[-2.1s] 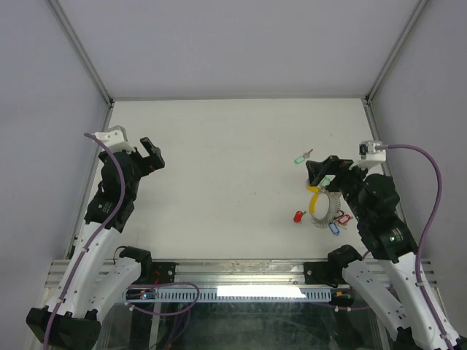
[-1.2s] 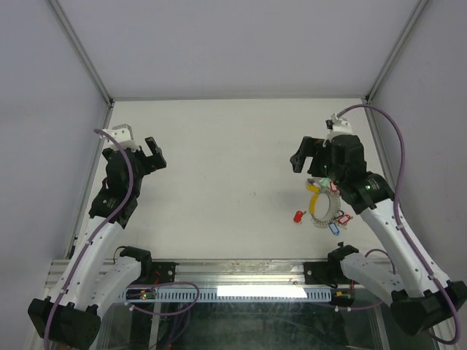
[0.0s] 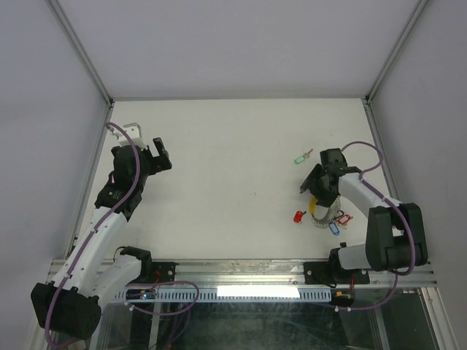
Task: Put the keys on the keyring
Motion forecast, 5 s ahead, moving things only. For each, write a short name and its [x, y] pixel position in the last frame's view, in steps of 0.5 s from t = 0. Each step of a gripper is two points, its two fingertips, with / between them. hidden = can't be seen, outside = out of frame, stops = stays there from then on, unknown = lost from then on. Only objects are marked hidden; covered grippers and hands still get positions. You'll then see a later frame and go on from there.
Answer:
large metal keyring with yellow handle: [325, 208] [320, 206] [290, 206] [255, 206] [242, 206] [242, 206] [242, 206] [242, 206] [248, 205] [269, 201] [269, 201]
key with solid red tag: [299, 217] [299, 217] [277, 219] [250, 222] [241, 223] stops
robot's left gripper: [139, 158]/[166, 152] [140, 159]/[167, 153] [140, 159]/[167, 153] [140, 159]/[167, 154] [141, 159]/[168, 154] [142, 159]/[169, 154] [144, 159]/[171, 154] [145, 159]/[172, 155] [145, 159]/[172, 155] [149, 160]/[175, 156] [157, 163]/[182, 160]
robot's right gripper: [303, 192]/[317, 202] [308, 197]/[311, 199] [290, 197]/[292, 197] [240, 204]/[242, 203] [231, 203]/[241, 198] [230, 204]/[242, 198] [223, 208]/[234, 202] [223, 210]/[231, 206] [231, 203]/[234, 203] [253, 196]/[262, 197] [268, 170]/[282, 172]

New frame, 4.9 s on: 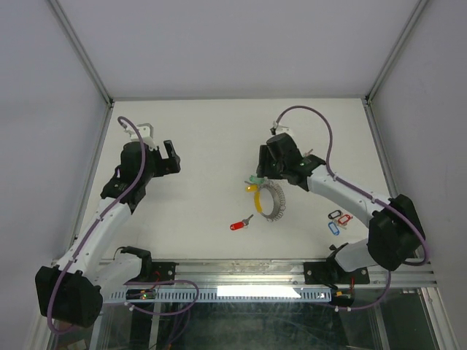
robot's left gripper: [153, 162]/[179, 158] [167, 163]/[191, 162] [169, 164]/[192, 165] [169, 164]/[193, 165] [165, 163]/[190, 164] [166, 165]/[190, 166] stops
robot's right gripper: [258, 171]/[271, 172] [275, 177]/[283, 178] [268, 176]/[275, 177] [262, 181]/[268, 181] [265, 176]/[274, 176] [272, 175]/[279, 175] [270, 178]/[276, 178] [274, 180]/[277, 180] [274, 176]/[278, 177] [271, 179]/[275, 179] [268, 181]/[270, 181]

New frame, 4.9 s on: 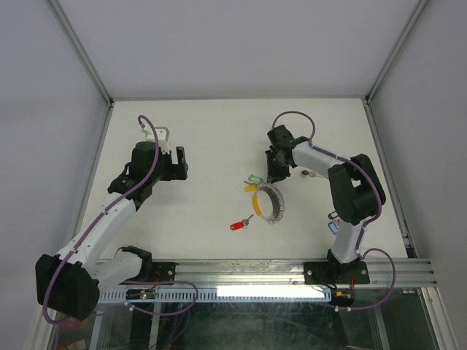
robot's right gripper: [268, 181]/[271, 181] [267, 183]/[268, 183] [270, 187]/[271, 187] [263, 183]/[271, 180] [264, 186]/[270, 182] [261, 179]/[268, 181] [265, 177]/[269, 181] [267, 180]/[269, 184] [269, 178]/[272, 180] [263, 174]/[270, 173] [260, 191]/[272, 183]

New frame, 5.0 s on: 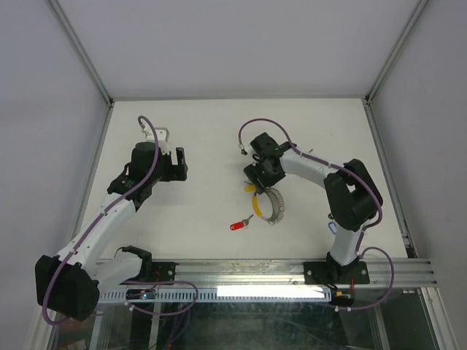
large metal keyring with yellow handle: [268, 206] [268, 206] [266, 204] [268, 196] [269, 191] stops
robot's right gripper: [260, 192]/[272, 183] [262, 194]/[270, 186] [263, 190]/[267, 186] [272, 180]/[277, 179] [275, 180]/[284, 179] [277, 181]/[286, 180] [278, 171]/[288, 171] [282, 172]/[288, 174] [280, 173]/[284, 175] [279, 175]/[281, 176] [279, 175]/[279, 175]

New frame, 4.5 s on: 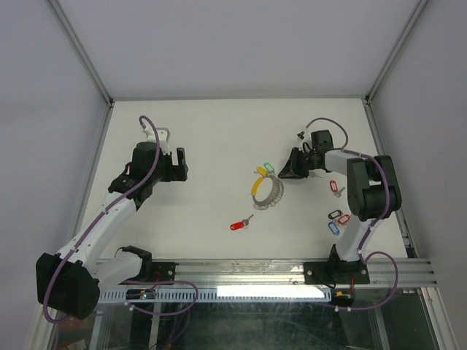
large metal keyring with yellow handle: [267, 191] [265, 191] [264, 190] [264, 190] [264, 190] [262, 188] [260, 179] [256, 176] [251, 174] [253, 176] [246, 175]
robot's left gripper: [163, 167]/[187, 168] [163, 168]/[187, 169] [164, 168]/[188, 169] [164, 168]/[188, 169] [165, 168]/[188, 169] [165, 168]/[189, 170] [165, 168]/[188, 169] [173, 161]/[196, 165] [192, 151]/[209, 163] [214, 152]/[221, 171] [229, 157]/[231, 173]
robot's right gripper: [279, 175]/[281, 176] [279, 174]/[279, 174] [277, 172]/[280, 173] [272, 175]/[279, 175] [270, 175]/[275, 175] [272, 175]/[272, 175] [276, 168]/[276, 168] [259, 169]/[259, 169] [254, 156]/[254, 156] [253, 157]/[253, 157] [249, 160]/[249, 160]

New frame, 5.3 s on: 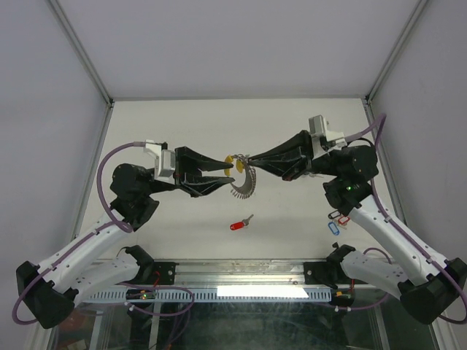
large metal keyring with yellow handle: [242, 175] [239, 178] [236, 180] [238, 180] [237, 182] [234, 183] [233, 185] stops
robot's left gripper: [233, 165]/[234, 177] [236, 165]/[237, 173] [237, 166]/[238, 173] [237, 168]/[238, 169] [237, 169]/[237, 171] [235, 170]/[235, 171] [233, 175]/[234, 176] [233, 178]/[233, 179] stops
robot's right gripper: [248, 159]/[248, 159] [238, 165]/[238, 165] [234, 165]/[234, 165] [234, 166]/[234, 166] [237, 177]/[236, 165] [247, 175]/[249, 160] [249, 184]/[252, 173] [248, 189]/[250, 178] [238, 182]/[239, 175] [232, 182]/[233, 176] [232, 181]/[233, 178]

